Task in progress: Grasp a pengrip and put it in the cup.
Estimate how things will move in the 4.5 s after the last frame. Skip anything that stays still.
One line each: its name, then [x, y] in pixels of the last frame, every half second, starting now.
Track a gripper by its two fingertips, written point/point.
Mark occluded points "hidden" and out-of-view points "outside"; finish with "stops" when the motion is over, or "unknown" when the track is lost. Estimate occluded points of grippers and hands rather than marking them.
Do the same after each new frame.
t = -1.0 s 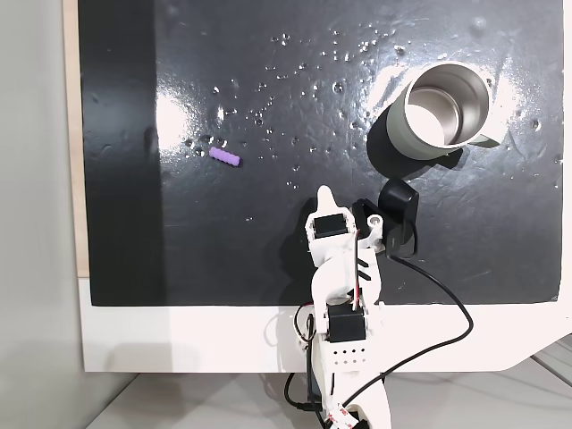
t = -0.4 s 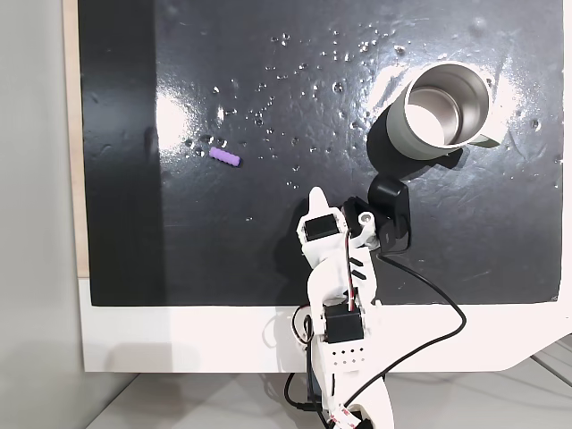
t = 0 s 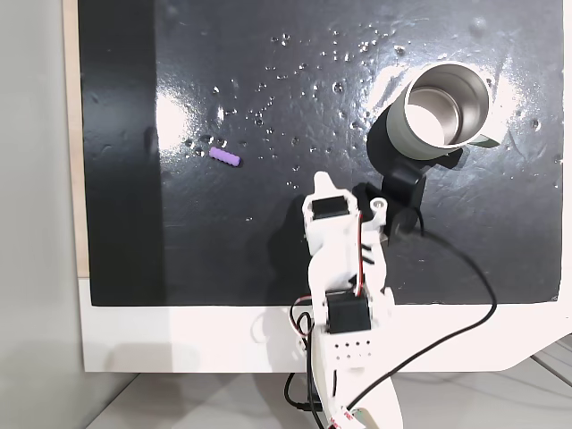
purple pen grip: [224, 156] [224, 156] hidden hidden hidden hidden hidden hidden hidden [436, 108]
gripper: [327, 173]/[327, 173] [303, 135]/[303, 135] [253, 159]/[253, 159] [227, 161]/[234, 124] [227, 176]/[232, 146] [232, 168]/[232, 167] [302, 135]/[302, 133] [412, 121]/[412, 120] [462, 100]/[461, 98] [457, 111]/[435, 41]

